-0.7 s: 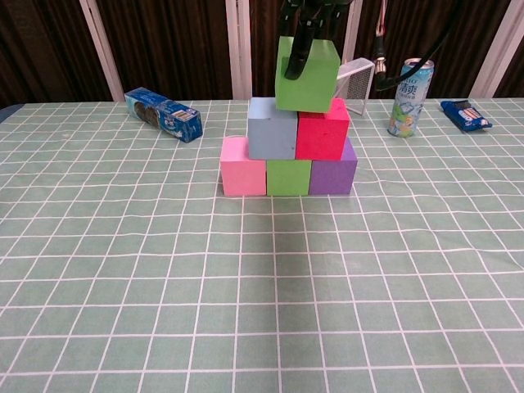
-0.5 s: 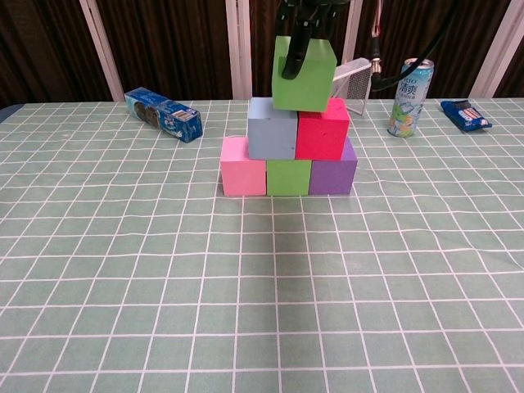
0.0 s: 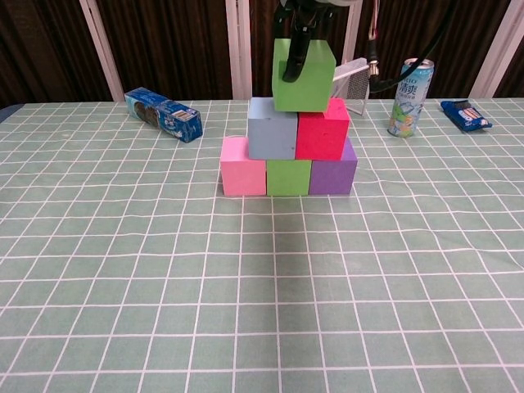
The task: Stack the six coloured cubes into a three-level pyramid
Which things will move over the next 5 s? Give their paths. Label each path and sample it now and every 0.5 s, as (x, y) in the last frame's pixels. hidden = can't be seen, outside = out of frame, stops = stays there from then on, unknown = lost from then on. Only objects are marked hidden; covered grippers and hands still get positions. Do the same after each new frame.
green cube: (303, 75) (312, 77) (318, 79) (318, 81) (316, 80) (315, 79) (317, 81) stops
robot's right hand: (296, 66) (305, 67) (309, 68) (311, 72) (307, 71) (307, 70) (308, 71) (309, 72) (310, 74) (309, 74) (306, 71)

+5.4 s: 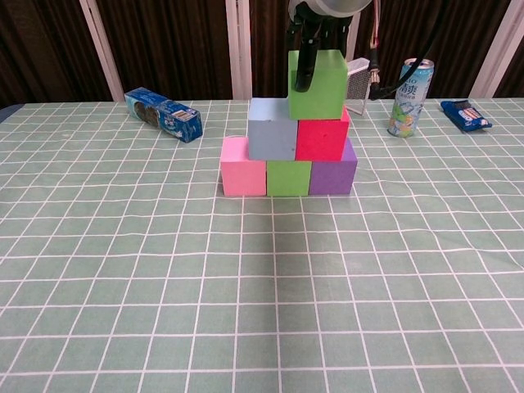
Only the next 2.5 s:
robot's right hand: (307, 73) (305, 65) (307, 62) (316, 39) (458, 0) outside

